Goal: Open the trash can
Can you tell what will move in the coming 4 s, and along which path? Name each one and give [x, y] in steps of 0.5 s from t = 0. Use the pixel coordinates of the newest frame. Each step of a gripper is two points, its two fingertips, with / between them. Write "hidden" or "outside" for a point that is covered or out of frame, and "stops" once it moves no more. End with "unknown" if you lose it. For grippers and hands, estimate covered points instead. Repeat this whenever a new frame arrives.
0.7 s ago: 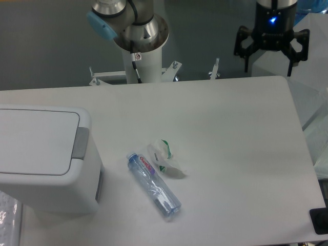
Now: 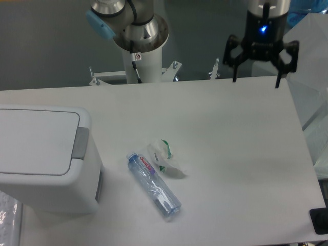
white trash can lid: [36, 142] [36, 142] [36, 142] [36, 142] [36, 142] [36, 142] [36, 142] [32, 138] [20, 127]
gripper: [265, 98]/[228, 92] [234, 124]/[197, 118] [183, 144]/[146, 142] [139, 164]/[100, 166] [115, 164]/[75, 166] stops

